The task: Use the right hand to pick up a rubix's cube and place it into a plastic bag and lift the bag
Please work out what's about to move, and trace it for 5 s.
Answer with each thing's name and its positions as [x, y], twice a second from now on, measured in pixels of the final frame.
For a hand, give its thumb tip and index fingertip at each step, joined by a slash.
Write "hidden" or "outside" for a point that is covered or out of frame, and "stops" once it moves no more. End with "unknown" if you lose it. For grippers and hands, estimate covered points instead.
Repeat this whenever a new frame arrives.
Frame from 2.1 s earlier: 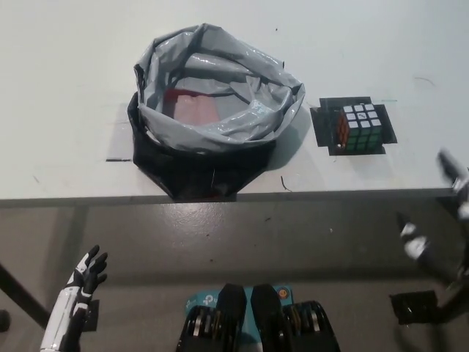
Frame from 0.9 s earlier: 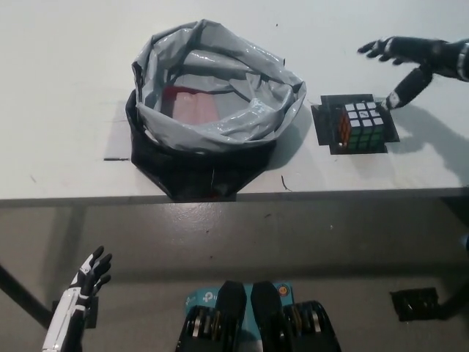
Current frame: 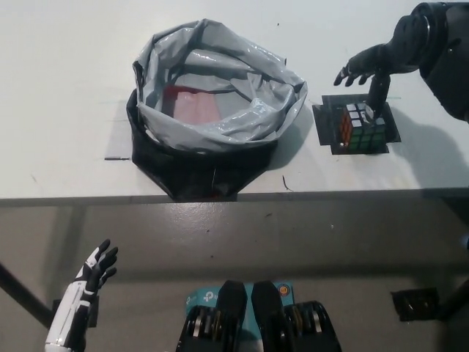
Rubik's cube: [363, 126] [363, 126] [363, 126] [363, 126] [363, 128] [367, 131] [369, 127] [369, 107] [366, 74] [314, 34] [249, 55]
left hand: [97, 267]/[108, 241] [98, 265]/[109, 239] [98, 265]/[109, 239] [98, 265]/[109, 239] [97, 264]/[109, 238] [97, 260]/[108, 233] [97, 257]/[108, 231] [95, 258]/[106, 231] [92, 262]/[103, 236] stops
right hand: [370, 121]/[335, 84] [380, 128]/[345, 95] [373, 135]/[340, 101] [366, 145]/[335, 107] [369, 151]/[339, 112] [364, 146]/[346, 113] [351, 136]/[346, 106] [353, 116]/[348, 86] [355, 72]/[358, 37] [306, 32]/[314, 5] [237, 27]/[225, 5]

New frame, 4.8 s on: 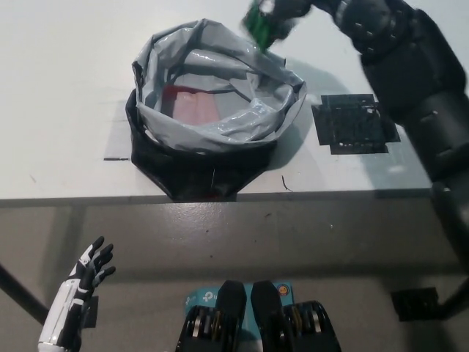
Rubik's cube: [267, 26] [223, 99] [223, 99] [220, 99] [220, 99] [221, 100] [221, 100] [222, 101] [223, 101] [215, 96] hidden
black and grey plastic bag: [215, 110] [215, 110] [215, 110] [213, 110] [213, 110] [215, 110] [216, 111] [218, 110] [217, 107] [234, 68] [238, 0]
left hand: [92, 264]/[103, 238] [93, 264]/[105, 238] [95, 260]/[108, 234] [97, 263]/[108, 237] [97, 263]/[109, 236] [99, 263]/[112, 238] [103, 266]/[115, 239] [106, 270]/[115, 240] [108, 271]/[115, 241] [113, 272]/[116, 241] [117, 271]/[116, 238]
right hand: [261, 7]/[260, 0] [201, 57]/[171, 12] [224, 92]/[204, 32] [261, 67]/[267, 0] [277, 84]/[286, 13] [273, 107]/[289, 49] [274, 113]/[293, 73] [285, 113]/[306, 85] [287, 94]/[308, 73] [292, 0]/[311, 0] outside

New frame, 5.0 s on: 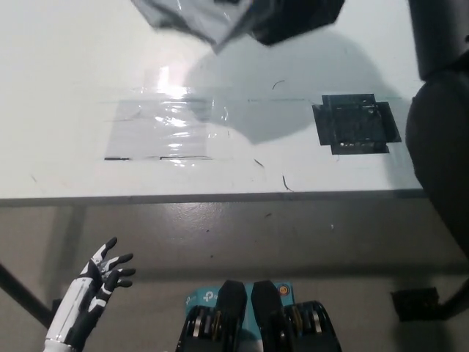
Rubik's cube: hidden [227, 117] [243, 101] [251, 58] [255, 93] [260, 104] [265, 108] stops
black and grey plastic bag: [238, 0] [239, 93] [242, 77] [252, 17] [254, 46] [258, 69] [262, 79] [266, 77] [266, 78] [264, 82] [263, 82]
left hand: [117, 271]/[116, 238] [119, 271]/[117, 238] [122, 267]/[119, 233] [121, 269]/[118, 234] [129, 271]/[121, 235] [134, 271]/[123, 235] [138, 274]/[125, 238] [139, 281]/[126, 245] [138, 282]/[128, 247] [138, 272]/[126, 239] [131, 256]/[126, 225]
right hand: outside [289, 18]/[311, 6] [296, 24]/[324, 10] outside outside outside [275, 31]/[311, 2] [288, 17]/[315, 0] outside outside outside

